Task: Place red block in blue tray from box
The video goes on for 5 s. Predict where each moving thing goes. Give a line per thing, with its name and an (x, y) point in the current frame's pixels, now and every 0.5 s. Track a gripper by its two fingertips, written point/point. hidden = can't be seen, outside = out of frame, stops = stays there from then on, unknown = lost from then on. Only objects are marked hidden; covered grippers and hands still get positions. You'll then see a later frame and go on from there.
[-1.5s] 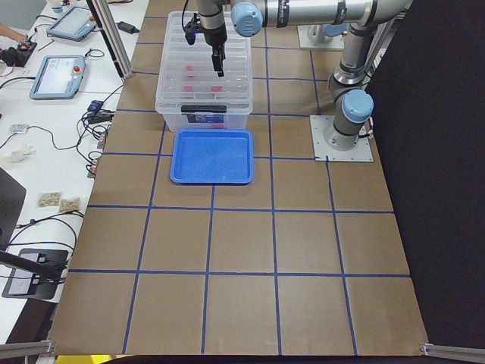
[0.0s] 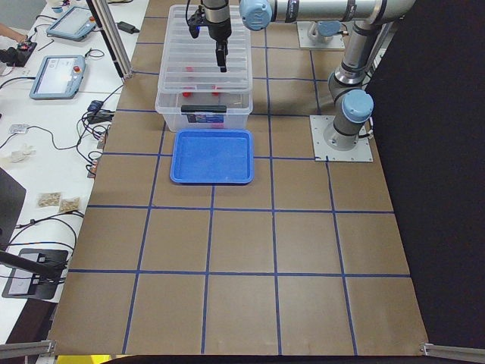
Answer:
clear plastic box lid: (207, 48) (207, 40) (208, 31) (208, 29) stops
robot's left gripper: (224, 73)/(226, 56) (219, 77)/(220, 61) (212, 85)/(214, 71) (212, 97)/(213, 87) (213, 101)/(214, 93) (212, 106)/(213, 97) (213, 112)/(214, 104) (212, 113)/(213, 105) (211, 115)/(212, 107) stops
robot's right gripper: (205, 12)/(206, 2) (207, 2)/outside outside outside outside outside outside outside outside stops

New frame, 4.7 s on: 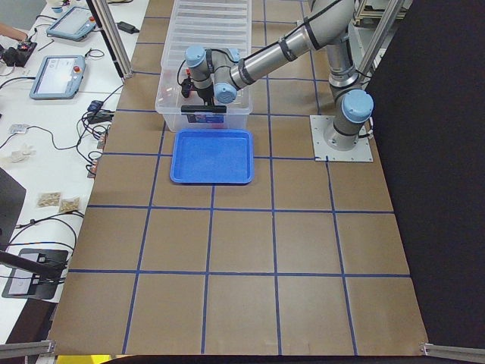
red block: hidden hidden hidden hidden (203, 96) (206, 124) (208, 151) (210, 161) stops
robot's left gripper: (212, 116)/(214, 108) (213, 115)/(213, 111) (210, 111)/(211, 107) (209, 99)/(210, 94) (205, 88)/(206, 84) (205, 127)/(206, 121) (213, 158)/(213, 153) (216, 168)/(216, 162) (215, 165)/(216, 160) (215, 164)/(216, 159) (214, 168)/(216, 151)

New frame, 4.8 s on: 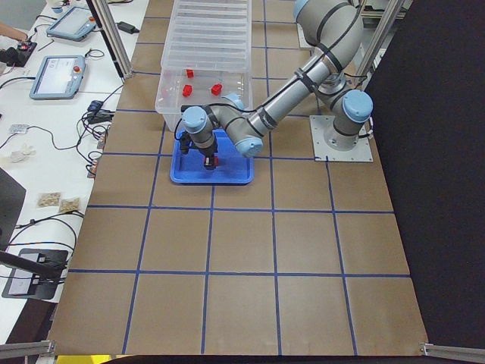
clear plastic box lid: (208, 27) (208, 27) (208, 27) (208, 31) (208, 37) (207, 42) (206, 51) (205, 57) stops
robot's left gripper: (215, 166)/(216, 155) (210, 165)/(213, 145) (207, 138)/(210, 118) (212, 96)/(214, 78) (222, 76)/(221, 59) (227, 72)/(227, 55) (232, 69)/(232, 53) stops
robot's right gripper: outside outside outside outside outside (215, 4)/outside (214, 12)/(214, 3) (213, 13)/(213, 4) outside outside outside

